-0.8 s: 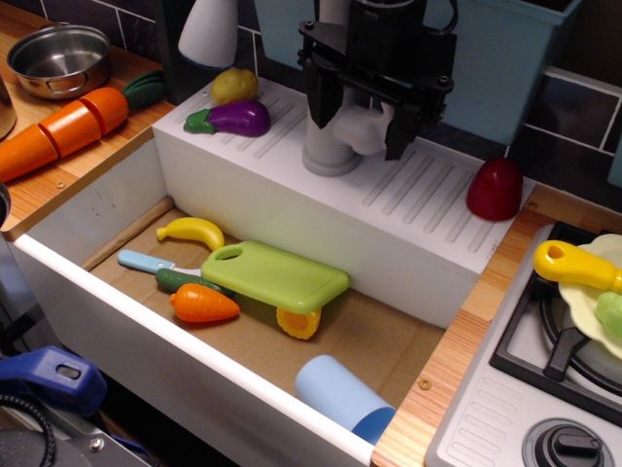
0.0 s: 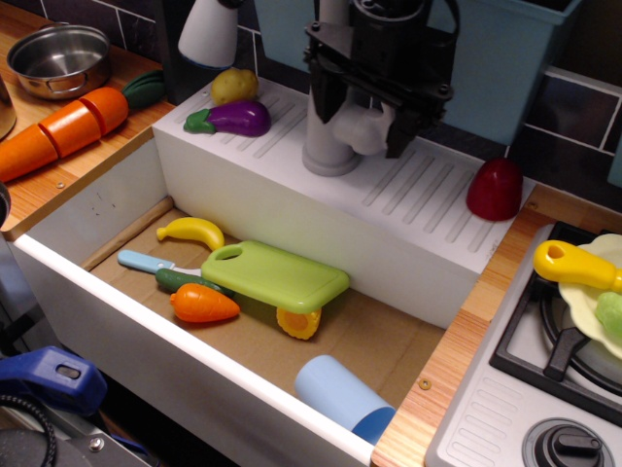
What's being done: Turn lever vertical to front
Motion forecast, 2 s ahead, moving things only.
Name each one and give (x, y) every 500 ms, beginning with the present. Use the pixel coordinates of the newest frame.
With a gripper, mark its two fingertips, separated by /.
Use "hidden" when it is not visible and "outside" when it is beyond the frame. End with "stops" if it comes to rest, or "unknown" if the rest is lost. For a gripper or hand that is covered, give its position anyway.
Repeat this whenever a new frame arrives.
black robot gripper: (392, 158)/(323, 126) (419, 136)/(351, 105) (423, 119)/(368, 92) (397, 110)/(369, 96) (391, 110)/(366, 102)

